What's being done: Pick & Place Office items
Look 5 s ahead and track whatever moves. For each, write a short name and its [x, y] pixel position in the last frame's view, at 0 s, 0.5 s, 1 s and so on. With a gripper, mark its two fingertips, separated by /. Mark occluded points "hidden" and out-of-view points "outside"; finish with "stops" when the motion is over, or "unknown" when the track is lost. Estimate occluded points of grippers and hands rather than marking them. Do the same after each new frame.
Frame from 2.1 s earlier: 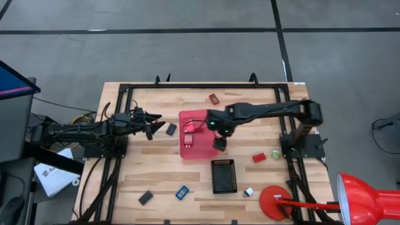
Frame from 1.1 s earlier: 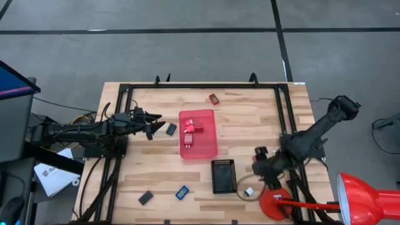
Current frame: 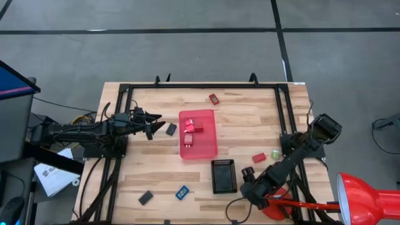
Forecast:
white charger plug: hidden hidden hidden [217, 126] [210, 126] [208, 124] [207, 121] [207, 119] [207, 120] [209, 123] [209, 123]
robot's right gripper: [250, 199]/[245, 187] [250, 193]/[247, 186] [261, 185]/[260, 180] [222, 137]/[224, 134] [207, 126]/[209, 123] [206, 122]/[207, 118] [206, 120]/[206, 115] [206, 119]/[206, 114] [205, 120]/[206, 114] [214, 109]/[219, 103] [240, 122]/[247, 118]

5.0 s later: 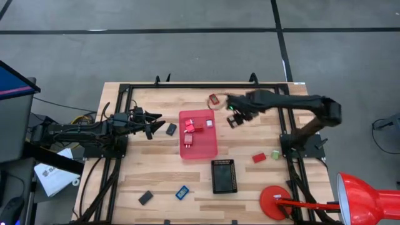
robot's right gripper: [238, 120]/[244, 116] [261, 142]/[269, 142] [266, 149]/[275, 150] [270, 150]/[279, 152] [272, 151]/[281, 153] [270, 153]/[279, 155] [270, 153]/[278, 154] [267, 150]/[272, 151] [234, 127]/[239, 127] [209, 126]/[211, 123] [201, 148]/[202, 143]

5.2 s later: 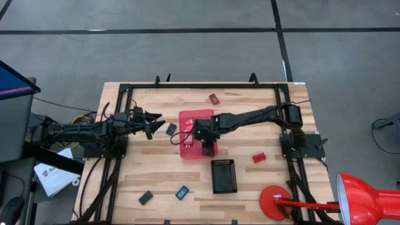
robot's left gripper: [162, 115]/[165, 121] [162, 115]/[165, 121] [162, 115]/[165, 121] [162, 115]/[165, 121] [162, 114]/[165, 120] [158, 103]/[159, 108] [156, 103]/[153, 107] [165, 109]/[163, 113] stops
robot's right gripper: [203, 146]/[203, 140] [203, 136]/[204, 131] [198, 134]/[200, 129] [216, 127]/[219, 122] [239, 138]/[241, 134] [261, 143]/[263, 139] [268, 153]/[267, 146] [260, 160]/[259, 149] [258, 165]/[255, 154] [257, 167]/[256, 156] [249, 162]/[249, 158]

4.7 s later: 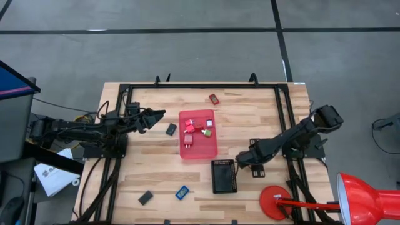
plain red eraser: hidden [259, 157] [259, 157] [259, 157] [259, 157] [259, 157] [259, 157] [259, 157] hidden hidden [224, 154]
robot's right gripper: [254, 166]/[253, 157] [248, 162]/[248, 160] [246, 152]/[253, 150] [250, 156]/[262, 161] [253, 155]/[263, 162] [251, 155]/[261, 162] [252, 154]/[262, 160] [252, 155]/[260, 160] [251, 156]/[256, 158] [231, 155]/[237, 155] [223, 158]/[226, 153]

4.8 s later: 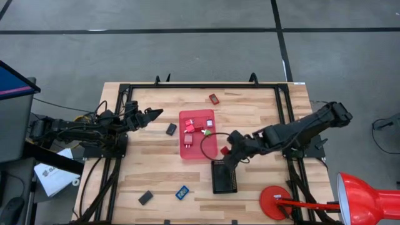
plain red eraser: [227, 151] [219, 158] [219, 166] hidden hidden hidden [225, 166] stops
robot's right gripper: [224, 157]/[228, 153] [221, 163]/[223, 157] [219, 173]/[219, 166] [221, 173]/[221, 166] [222, 171]/[222, 164] [219, 169]/[221, 161] [218, 142]/[223, 136] [218, 106]/[225, 107] [214, 89]/[221, 87] [210, 98]/[217, 94] [211, 96]/[218, 93]

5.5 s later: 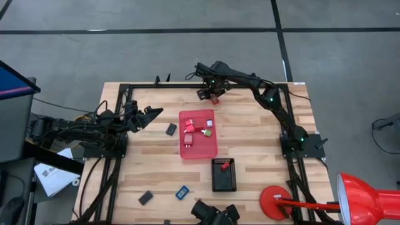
red eraser with dark label: [214, 99] [214, 99] [214, 99] [214, 100] [213, 100] [214, 101] [217, 98] [221, 93] hidden hidden hidden
robot's right gripper: [209, 99]/[216, 97] [211, 100]/[218, 97] [212, 95]/[220, 94] [214, 101]/[221, 99] [212, 103]/[220, 101] [213, 104]/[218, 102] [217, 102]/[219, 101] [225, 99]/[227, 97] [237, 144]/[239, 143] [242, 170]/[243, 168] [234, 176]/[234, 174]

